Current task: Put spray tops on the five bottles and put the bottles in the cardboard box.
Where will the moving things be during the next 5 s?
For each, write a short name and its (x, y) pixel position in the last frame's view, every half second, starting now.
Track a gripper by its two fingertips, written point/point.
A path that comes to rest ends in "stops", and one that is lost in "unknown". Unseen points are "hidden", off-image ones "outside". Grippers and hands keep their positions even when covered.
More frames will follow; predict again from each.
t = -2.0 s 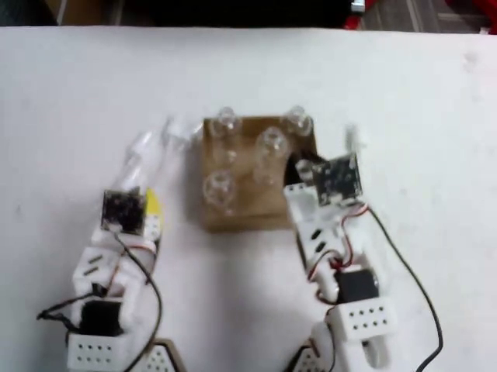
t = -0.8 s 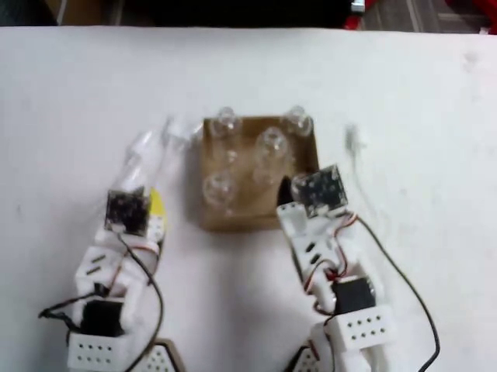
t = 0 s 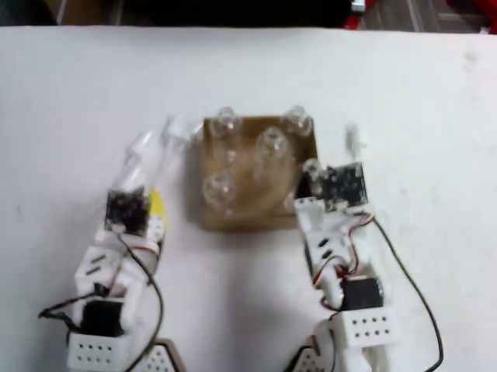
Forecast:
left gripper: (144, 186)/(152, 187) (144, 186)/(153, 186) (141, 186)/(150, 187) (122, 184)/(131, 185) (89, 172)/(99, 172) (76, 145)/(92, 147) (107, 128)/(126, 133) (131, 130)/(147, 136) (137, 135)/(153, 142) (140, 143)/(154, 151) (137, 133)/(149, 140)
right gripper: (305, 171)/(329, 168) (308, 169)/(342, 166) (333, 172)/(375, 170) (358, 183)/(387, 183) (374, 192)/(386, 195) stops

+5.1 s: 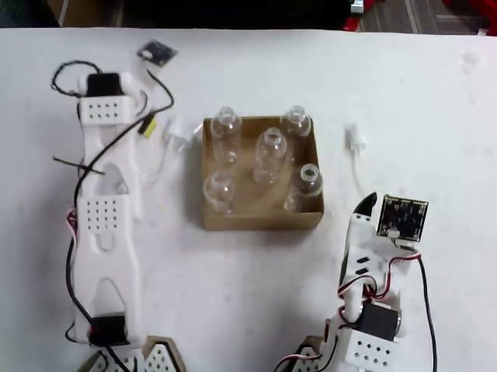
white spray top: hidden hidden hidden (168, 46) (225, 20) (233, 16) (229, 17) (229, 25) (227, 46) (227, 75) (228, 91)
left gripper: (137, 130)/(148, 137) (123, 110)/(135, 116) (137, 72)/(155, 77) (161, 30)/(185, 34) (219, 2)/(243, 6) (227, 1)/(248, 3) (223, 1)/(244, 4) (223, 10)/(244, 12) (222, 32)/(241, 35) (222, 62)/(240, 64) (222, 75)/(244, 78)

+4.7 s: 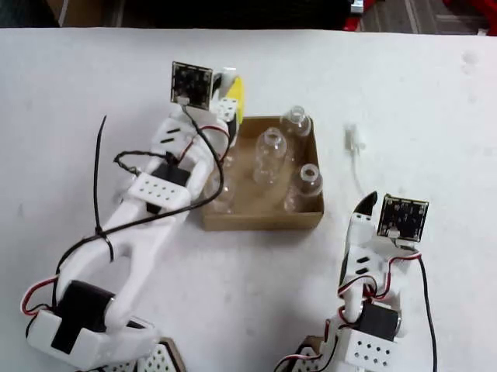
white spray top: (227, 86) (229, 95) (230, 115) stops
white spray top: hidden hidden hidden (182, 139) (182, 139) (182, 139) (184, 143) (185, 144) (162, 144) (177, 132) (175, 135)
left gripper: (221, 74)/(239, 76) (223, 76)/(247, 80) (196, 67)/(227, 74) (134, 79)/(165, 84) (158, 109)/(184, 115) (172, 122)/(198, 132) (175, 129)/(197, 138) (180, 135)/(197, 143) (158, 139)/(172, 146) (175, 125)/(190, 131) (173, 129)/(188, 135)

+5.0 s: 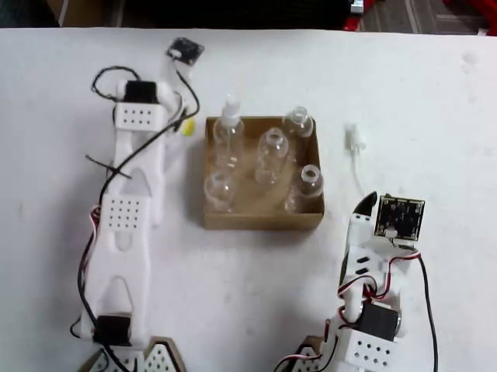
white spray top: (175, 135) (173, 126) (171, 118) (169, 112) hidden (142, 115) (147, 105) (199, 77) (264, 47) (280, 44) (283, 48)
left gripper: (173, 129)/(188, 135) (170, 120)/(185, 125) (167, 111)/(182, 116) (163, 108)/(178, 113) (152, 113)/(169, 117) (137, 108)/(158, 113) (139, 91)/(163, 96) (188, 62)/(214, 65) (254, 34)/(279, 39) (273, 32)/(296, 37) (277, 34)/(298, 40)

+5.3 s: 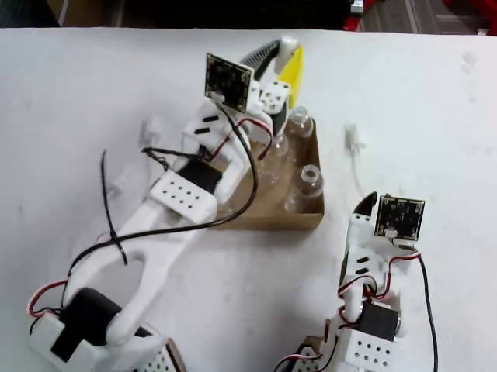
white spray top: (286, 56) (282, 90) (282, 109) (282, 119) (282, 128) (281, 136) stops
left gripper: (280, 40)/(301, 45) (277, 74)/(296, 80) (277, 91)/(299, 99) (246, 99)/(274, 104) (195, 107)/(228, 107) (144, 113)/(180, 111) (134, 111)/(168, 111) (138, 114)/(169, 112) (148, 119)/(165, 117) (154, 87)/(169, 85) (172, 67)/(192, 67)

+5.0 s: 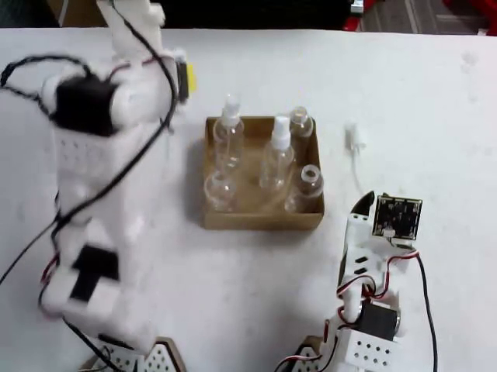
white spray top: hidden hidden (165, 71) (196, 81) (211, 85) (211, 96) (211, 96) (215, 89) (217, 85) (218, 89) (216, 110)
left gripper: (172, 67)/(192, 67) (158, 59)/(181, 58) (154, 55)/(179, 54) (186, 65)/(211, 65) (202, 69)/(225, 71) (203, 79)/(225, 81) (203, 79)/(225, 81) (206, 72)/(229, 74) (209, 68)/(231, 70) (210, 72)/(232, 73) (209, 93)/(230, 96)

